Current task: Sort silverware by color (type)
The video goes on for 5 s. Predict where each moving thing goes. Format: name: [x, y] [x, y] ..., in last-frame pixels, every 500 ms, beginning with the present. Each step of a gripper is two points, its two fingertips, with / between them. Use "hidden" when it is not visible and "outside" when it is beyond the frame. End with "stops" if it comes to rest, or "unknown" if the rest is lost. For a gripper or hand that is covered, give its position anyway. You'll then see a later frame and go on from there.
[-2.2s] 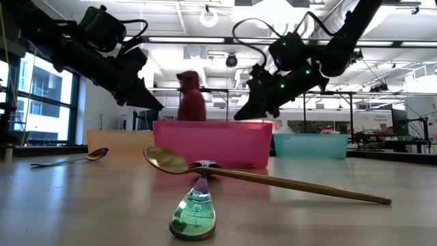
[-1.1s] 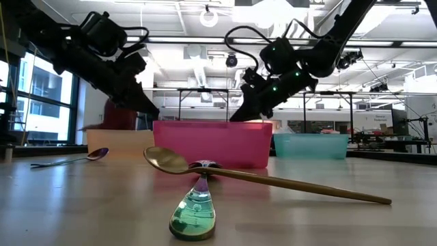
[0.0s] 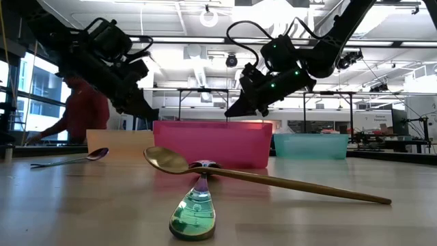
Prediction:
robot's left gripper: [157, 119]/[157, 119] [173, 122]/[173, 122] [178, 133]/[178, 133] [190, 122]/[190, 122] [185, 126]/[185, 126] [187, 126]/[187, 126] [192, 117]/[192, 117] [197, 117]/[198, 117] [195, 141]/[197, 141] [197, 144]/[199, 144] [193, 149]/[195, 150]
robot's right gripper: [225, 115]/[225, 115] [230, 122]/[230, 122] [225, 111]/[228, 114] [223, 116]/[224, 117] [213, 98]/[213, 98] [225, 95]/[225, 95] [229, 104]/[229, 104] [245, 123]/[245, 123] [249, 124]/[249, 124] [250, 124]/[250, 124] [243, 118]/[243, 118]

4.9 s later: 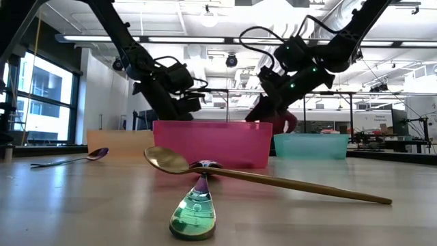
shiny metal spoon: hidden hidden hidden hidden hidden [179, 103] [145, 117] [132, 128] hidden hidden hidden
robot's left gripper: [192, 150]/[194, 151] [191, 154]/[193, 155] [191, 154]/[192, 155] [192, 153]/[192, 154] [193, 133]/[193, 133] [164, 104]/[164, 104] [129, 117]/[129, 117] [115, 127]/[115, 127] [111, 127]/[112, 128] [134, 121]/[134, 121] [170, 97]/[170, 97]
robot's right gripper: [245, 120]/[245, 120] [241, 115]/[241, 115] [244, 121]/[244, 121] [246, 122]/[246, 122] [248, 110]/[248, 110] [250, 111]/[250, 111] [253, 113]/[253, 113] [253, 112]/[253, 112] [253, 112]/[253, 112] [274, 98]/[274, 98] [282, 109]/[282, 109]

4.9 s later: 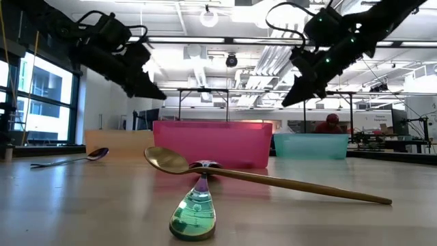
gold spoon: [254, 178] [254, 178] [254, 178] [254, 178] [254, 178] [253, 177] [246, 173] [238, 172] [238, 172] [239, 172] [243, 171]
iridescent spoon: [198, 200] [198, 200] [198, 200] [198, 200] [198, 200] [199, 199] [205, 197] stops
robot's left gripper: [165, 98]/[165, 98] [185, 103]/[185, 103] [193, 93]/[193, 93] [190, 103]/[190, 103] [189, 105]/[189, 105] [188, 108]/[188, 108] stops
robot's right gripper: [282, 105]/[282, 105] [291, 116]/[291, 116] [292, 97]/[293, 98] [261, 81]/[265, 86] [232, 96]/[237, 105] [225, 188]/[235, 186] [247, 187]/[247, 187] [293, 94]/[293, 94] [243, 97]/[245, 101] [253, 159]/[253, 161] [255, 194]/[255, 192]

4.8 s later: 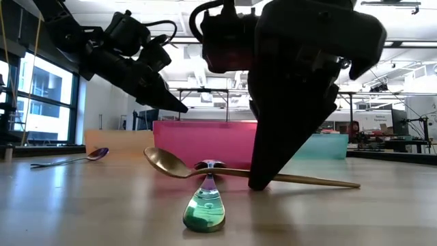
gold spoon: [241, 173] [247, 168] [278, 103] [305, 107] [313, 123] [317, 139] hidden hidden hidden hidden hidden
robot's left gripper: [187, 110]/[187, 110] [187, 110]/[187, 110] [188, 109]/[188, 109] [189, 105]/[189, 105] [188, 104]/[188, 104] [186, 105]/[186, 105] [186, 105]/[186, 105] [187, 103]/[187, 103] [188, 101]/[188, 101] [188, 101]/[188, 101] [158, 117]/[158, 117]
robot's right gripper: [257, 193]/[257, 190] [255, 174]/[255, 174] [288, 104]/[288, 104] [309, 109]/[309, 109] [305, 133]/[305, 133] [310, 144]/[310, 144] [316, 147]/[316, 147] [319, 149]/[319, 149] [318, 149]/[319, 148] [295, 120]/[295, 120] [275, 117]/[275, 117]

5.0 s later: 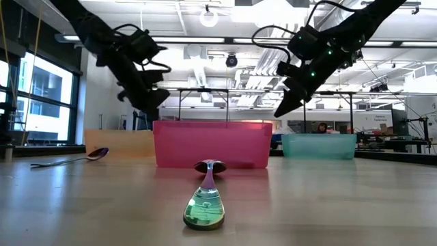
robot's left gripper: [158, 117]/[158, 117] [153, 139]/[153, 139] [163, 136]/[163, 136] [176, 110]/[176, 110] [183, 99]/[183, 99] [195, 89]/[195, 89] [203, 84]/[203, 84] [208, 77]/[208, 77] [190, 95]/[190, 95] [186, 99]/[186, 99] [186, 98]/[186, 98]
robot's right gripper: [275, 117]/[275, 117] [272, 115]/[272, 115] [272, 115]/[272, 115] [263, 112]/[263, 112] [268, 116]/[268, 116] [287, 127]/[287, 127] [312, 119]/[312, 119] [362, 103]/[362, 103] [422, 99]/[422, 99] outside outside

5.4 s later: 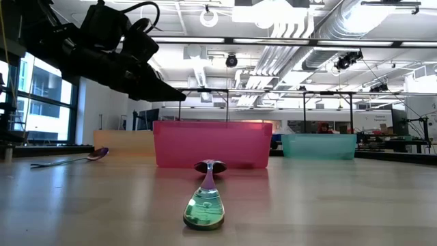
silver spoon with gray handle: hidden hidden hidden [433, 129] [421, 137] [404, 163] [399, 176] [399, 176] [397, 176] [395, 175] [384, 175]
robot's left gripper: [185, 98]/[185, 98] [185, 97]/[185, 97] [185, 97]/[185, 97] [186, 91]/[186, 91] [186, 89]/[186, 89] [187, 85]/[187, 85] [187, 86]/[187, 86] [186, 90]/[186, 90] stops
robot's right gripper: outside outside outside outside outside [388, 152]/[388, 152] [397, 151]/[397, 151] [428, 154]/[428, 154] outside/[433, 157] [396, 175]/[391, 176] [368, 182]/[367, 182]

